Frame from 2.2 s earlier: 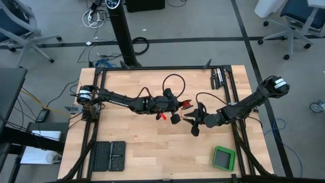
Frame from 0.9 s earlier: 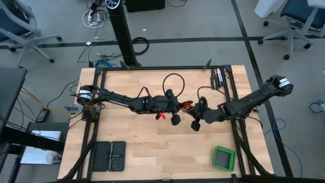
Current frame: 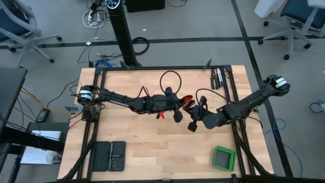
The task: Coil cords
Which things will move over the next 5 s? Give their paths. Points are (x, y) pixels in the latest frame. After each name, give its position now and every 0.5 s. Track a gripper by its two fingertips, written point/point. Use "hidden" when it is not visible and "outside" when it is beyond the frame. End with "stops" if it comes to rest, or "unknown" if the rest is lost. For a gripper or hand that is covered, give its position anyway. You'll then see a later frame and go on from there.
robot's left gripper: (188, 102)/(188, 102) (188, 101)/(188, 101) (189, 98)/(189, 98) (188, 99)/(188, 99) (189, 98)/(189, 98) (189, 98)/(189, 98) (189, 99)/(189, 99) (189, 101)/(189, 101) (182, 102)/(182, 102) (181, 99)/(181, 99) (185, 98)/(185, 98)
robot's right gripper: (183, 108)/(184, 108) (185, 108)/(185, 108) (187, 120)/(187, 118) (197, 123)/(199, 119) (188, 116)/(190, 112) (185, 113)/(187, 110) (187, 111)/(187, 111) (204, 102)/(204, 102) (196, 100)/(196, 100) (183, 106)/(183, 106) (180, 104)/(180, 104)

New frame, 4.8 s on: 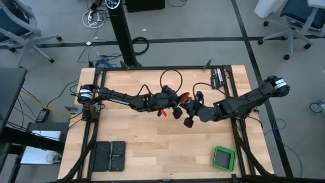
robot's left gripper: (184, 98)/(184, 98) (187, 98)/(187, 98) (189, 99)/(189, 99) stops
robot's right gripper: (180, 105)/(180, 105) (183, 106)/(184, 104) (191, 114)/(193, 110) (189, 114)/(190, 111) (184, 113)/(186, 109) (183, 115)/(184, 112) (185, 113)/(185, 110) (184, 116)/(184, 112) (184, 115)/(184, 111) (185, 115)/(184, 112) (184, 109)/(184, 109)

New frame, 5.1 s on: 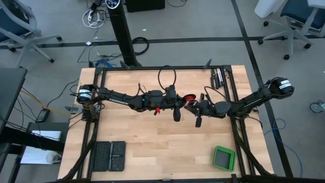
spool of red wire: (190, 101) (188, 102) (187, 103) (185, 104) (179, 105) (178, 98) (181, 90) (184, 90) (183, 88) (183, 84) (184, 83)
robot's left gripper: (191, 101)/(191, 101) (188, 101)/(188, 101) (185, 104)/(185, 104) (187, 104)/(187, 105) (176, 104)/(176, 104) (176, 98)/(176, 98) (181, 91)/(181, 91) (184, 94)/(184, 94) (185, 93)/(185, 93) (185, 88)/(185, 88) (187, 83)/(187, 83)
robot's right gripper: (184, 107)/(184, 107) (183, 109)/(183, 109) (202, 106)/(202, 106) (209, 103)/(209, 103) (206, 97)/(206, 97) (190, 95)/(190, 95) (179, 101)/(179, 101) (182, 98)/(182, 98) (176, 101)/(176, 101) (179, 103)/(179, 103) (178, 103)/(178, 103)

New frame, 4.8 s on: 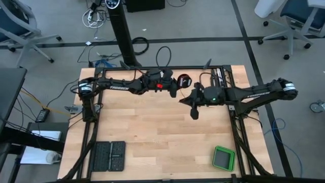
spool of red wire: (184, 81) (184, 85) (184, 88) (184, 88) (184, 86) (184, 84) stops
robot's left gripper: (187, 84)/(187, 84) (187, 88)/(187, 88) (185, 91)/(185, 91) (185, 91)/(185, 91) (184, 89)/(184, 89) (187, 86)/(187, 86) stops
robot's right gripper: (181, 102)/(181, 102) (179, 99)/(179, 99) (191, 98)/(191, 98) (183, 96)/(183, 96) (175, 97)/(175, 97) (181, 96)/(181, 96) (187, 102)/(187, 102) (183, 101)/(183, 101) (181, 103)/(181, 103) (183, 108)/(183, 108) (186, 112)/(186, 112)

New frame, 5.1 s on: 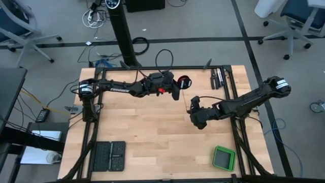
spool of red wire: (184, 82) (184, 93) (179, 96) (179, 95) (181, 91) (183, 87) (183, 87) (182, 90) (180, 96) (176, 103) (169, 111)
robot's left gripper: (186, 84)/(186, 84) (185, 94)/(185, 94) (178, 98)/(178, 98) (179, 97)/(179, 97) (179, 92)/(179, 92) (184, 88)/(184, 88) (184, 89)/(184, 89) (183, 93)/(183, 93) (182, 101)/(182, 101) (176, 102)/(176, 102) (167, 114)/(167, 114)
robot's right gripper: (187, 112)/(187, 112) (195, 103)/(195, 103) (203, 90)/(203, 90) (187, 88)/(187, 88) (181, 92)/(181, 92) (178, 96)/(178, 96) (186, 94)/(186, 94) (189, 88)/(189, 88) (187, 86)/(187, 85) (194, 94)/(194, 93) (192, 104)/(192, 103)

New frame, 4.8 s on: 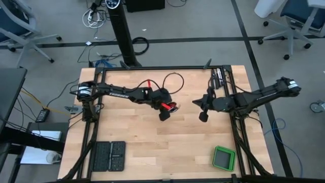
spool of red wire: (172, 107) (166, 116) (164, 121) stops
robot's left gripper: (170, 108)/(170, 108) (162, 119)/(162, 120) (161, 120)/(161, 120) (160, 118)/(160, 123) (150, 113)/(150, 120) (157, 99)/(158, 106) (175, 85)/(177, 92) (165, 85)/(167, 92) (148, 92)/(150, 98) (133, 90)/(134, 97) (129, 93)/(130, 99)
robot's right gripper: (193, 101)/(193, 101) (191, 104)/(191, 104) (191, 106)/(191, 105) (191, 106)/(191, 106) (193, 106)/(193, 105) (194, 105)/(194, 105) (195, 103)/(195, 102) (201, 98)/(201, 98) (203, 99)/(203, 99) (203, 98)/(203, 98) (205, 95)/(205, 95)

